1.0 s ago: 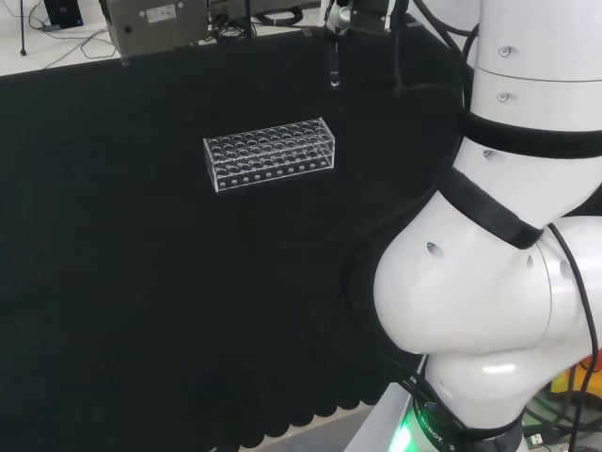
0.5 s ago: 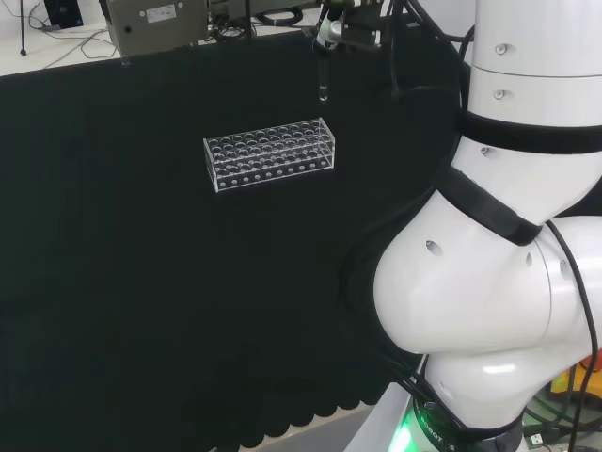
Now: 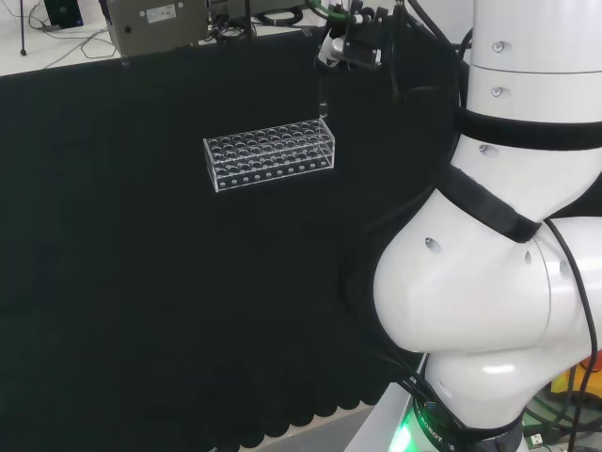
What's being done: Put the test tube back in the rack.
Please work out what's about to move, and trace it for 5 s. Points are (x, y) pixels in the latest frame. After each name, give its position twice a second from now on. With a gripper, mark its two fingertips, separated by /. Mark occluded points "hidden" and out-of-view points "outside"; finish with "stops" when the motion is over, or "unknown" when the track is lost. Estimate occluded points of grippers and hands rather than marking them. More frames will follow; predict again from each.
clear glass test tube: (324, 88) (321, 97) (320, 102) (319, 105) (319, 108) (320, 112) (321, 120) (319, 125) (318, 127) (316, 126) (313, 125)
two-finger robot gripper: (320, 62)/(325, 71) (317, 73)/(322, 81) (316, 77)/(321, 86) (315, 79)/(320, 88) (316, 83)/(321, 91) (316, 88)/(321, 96) (318, 97)/(323, 105) (317, 104)/(321, 113) (315, 110)/(320, 118) (312, 111)/(320, 121) (308, 108)/(322, 121)

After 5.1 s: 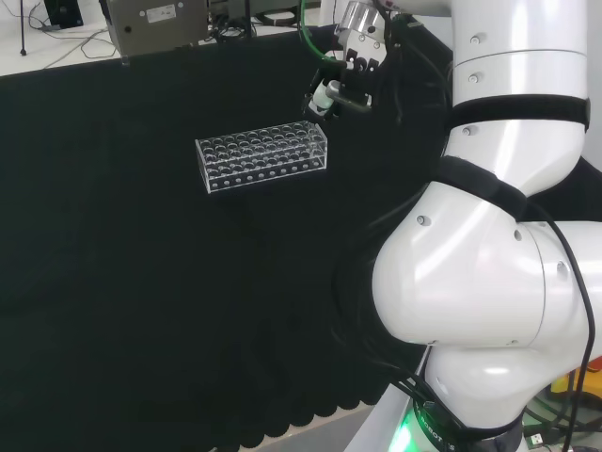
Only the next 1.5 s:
two-finger robot gripper: (307, 107)/(323, 121) (309, 101)/(329, 114) (304, 96)/(337, 110) (298, 77)/(341, 95)

